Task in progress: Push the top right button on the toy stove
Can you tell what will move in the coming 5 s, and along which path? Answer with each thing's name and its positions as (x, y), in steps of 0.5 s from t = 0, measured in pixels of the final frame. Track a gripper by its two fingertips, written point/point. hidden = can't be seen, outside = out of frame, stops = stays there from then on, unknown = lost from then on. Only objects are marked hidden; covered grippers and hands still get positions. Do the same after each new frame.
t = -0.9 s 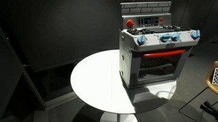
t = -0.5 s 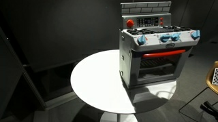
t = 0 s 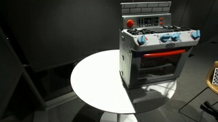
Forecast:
black robot gripper: outside (196, 41)/(200, 43) (180, 22)/(185, 24) (175, 13)/(183, 11) (171, 13)/(180, 12) (171, 13)/(180, 11) (166, 8)/(176, 6) (163, 11)/(173, 9) (160, 14)/(170, 13) (157, 17)/(167, 17) (155, 18)/(166, 17)

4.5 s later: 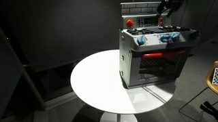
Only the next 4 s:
black robot gripper: (157, 17)/(168, 17) (155, 18)/(166, 17) (154, 19)/(164, 18) (152, 19)/(163, 19) (154, 18)/(164, 18) (155, 17)/(165, 18) (161, 16)/(172, 15) (176, 11)/(189, 11) (189, 9)/(203, 8)

